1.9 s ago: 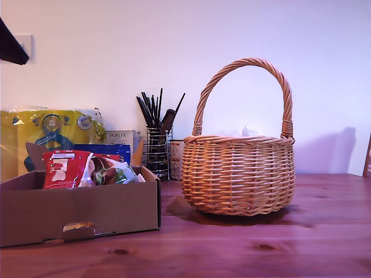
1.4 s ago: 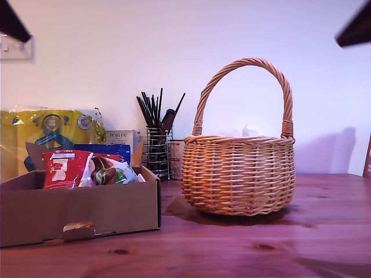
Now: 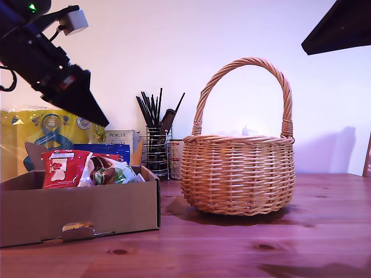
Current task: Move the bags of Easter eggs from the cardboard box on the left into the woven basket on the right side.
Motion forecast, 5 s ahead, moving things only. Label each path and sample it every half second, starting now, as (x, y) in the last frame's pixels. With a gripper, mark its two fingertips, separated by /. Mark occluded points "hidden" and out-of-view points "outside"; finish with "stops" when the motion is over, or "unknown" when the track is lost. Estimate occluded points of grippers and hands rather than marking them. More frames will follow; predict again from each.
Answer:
white and green chocolate egg bag: (111, 180) (111, 180) (111, 181) (110, 181) (117, 168) (138, 136) (176, 107) (203, 60) hidden hidden hidden
left gripper: (105, 126)/(108, 123) (118, 162)/(120, 158) (109, 185)/(114, 180) (109, 190)/(112, 184) (113, 168)/(117, 163) (131, 124)/(134, 120) (160, 94)/(163, 90) (186, 54)/(190, 50) (198, 72)/(204, 68) (210, 91)/(219, 87) (197, 100)/(206, 96)
right gripper: (301, 45)/(308, 54) (302, 48)/(308, 57) (302, 50)/(308, 60) stops

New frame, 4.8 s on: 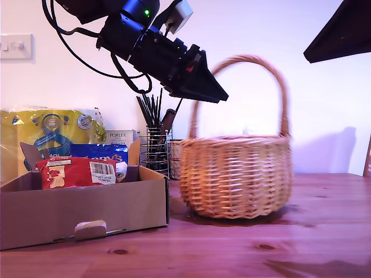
red chocolate egg bag: (78, 182) (78, 182) (78, 182) (78, 182) (78, 182) (78, 182) (92, 184) (102, 185) (118, 163) (176, 107) (220, 85)
cardboard box: (79, 199) (79, 199) (79, 199) (79, 199) (79, 199) (79, 199) (87, 200) (93, 202) stops
left gripper: (217, 102)/(227, 98) (165, 98)/(174, 94) (113, 93)/(120, 90) (72, 99)/(77, 96) (74, 146)/(79, 142) (77, 193)/(81, 189) (88, 195)/(92, 191) (97, 194)/(101, 190) (112, 164)/(116, 160) (163, 102)/(167, 98) (204, 76)/(209, 72)
right gripper: (304, 53)/(310, 63) (297, 52)/(304, 62) (291, 51)/(298, 61) (284, 51)/(291, 61) (276, 53)/(283, 63) (268, 56)/(275, 66) stops

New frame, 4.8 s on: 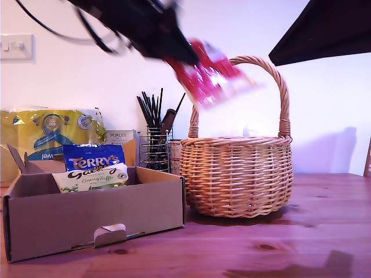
red chocolate egg bag: (211, 74) (235, 102) (244, 128) (244, 148) (244, 154) stops
left gripper: (194, 65)/(198, 61) (220, 92)/(224, 89) (231, 119)/(237, 117) (234, 125)/(248, 123) (222, 105)/(232, 102) (182, 98)/(186, 95) (104, 114)/(108, 110) (77, 115)/(81, 111) (61, 139)/(82, 128) (46, 157)/(86, 138) (48, 166)/(91, 146)

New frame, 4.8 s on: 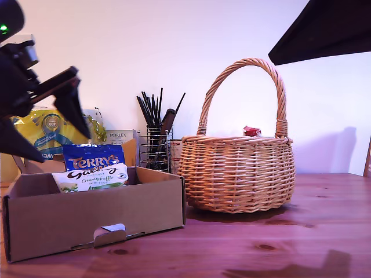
red chocolate egg bag: (244, 154) (244, 154) (244, 154) (244, 154) (245, 154) (247, 154) (249, 154) stops
white and green chocolate egg bag: (92, 189) (96, 189) (99, 189) (127, 184) (146, 183) (149, 183) (152, 184) (157, 167) (163, 105) (196, 85) (218, 96)
blue Terry's mini eggs bag: (96, 175) (96, 175) (96, 175) (102, 176) (104, 177) (106, 177) stops
cardboard box: (93, 202) (93, 202) (93, 202) (104, 201) (110, 201) (113, 201) (115, 201) stops
woven basket: (238, 156) (238, 156) (238, 156) (238, 156) (240, 156) (242, 156) (245, 156) stops
left gripper: (43, 161)/(89, 138) (54, 173)/(94, 158) (62, 189)/(94, 174) (95, 177)/(127, 160) (133, 170)/(143, 163) (143, 189)/(147, 184) (150, 191)/(154, 185) (143, 171)/(147, 167) (154, 90)/(158, 86) (183, 70)/(187, 66) (206, 83)/(210, 79)

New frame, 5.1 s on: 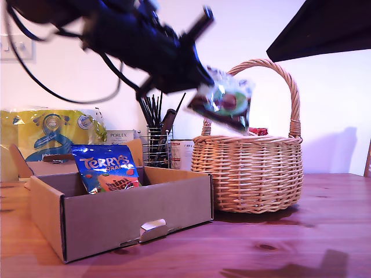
red chocolate egg bag: (250, 154) (256, 154) (260, 153) (265, 151) stops
white and green chocolate egg bag: (221, 100) (238, 103) (237, 124) (237, 145) (236, 150) stops
blue Terry's mini eggs bag: (109, 177) (109, 177) (109, 177) (109, 177) (109, 177) (109, 177) (109, 177) (109, 177) (109, 177) (114, 173) (124, 167)
left gripper: (210, 87)/(214, 83) (231, 86)/(235, 83) (218, 71)/(222, 68) (205, 57)/(209, 53) (163, 70)/(167, 66) (87, 88)/(91, 86) (93, 102)/(94, 99) (111, 133)/(101, 131) (116, 145)/(94, 145) (122, 155)/(98, 156) (142, 169)/(120, 164)

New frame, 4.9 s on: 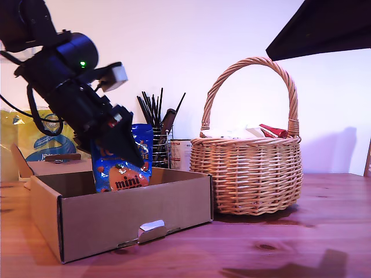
blue Terry's mini eggs bag: (122, 167) (129, 167) (136, 166) (156, 119) (181, 60) (213, 78) (237, 76) (239, 89) (237, 107) (235, 122) (235, 122)
left gripper: (143, 166)/(119, 161) (138, 181)/(123, 175) (134, 197)/(127, 190) (154, 149)/(148, 147) (180, 85)/(174, 91) (225, 97)/(208, 105) (253, 94)/(235, 104) (244, 86)/(240, 89) (227, 80)/(242, 73) (210, 73)/(236, 61) (192, 64)/(200, 59)
right gripper: (265, 50)/(272, 61) (265, 50)/(272, 61) (265, 50)/(272, 61) (265, 50)/(272, 61) (265, 50)/(272, 61) (265, 50)/(272, 60) (265, 50)/(272, 60) (265, 50)/(272, 60) (265, 50)/(272, 60) (274, 50)/(280, 60) (315, 52)/(321, 60)

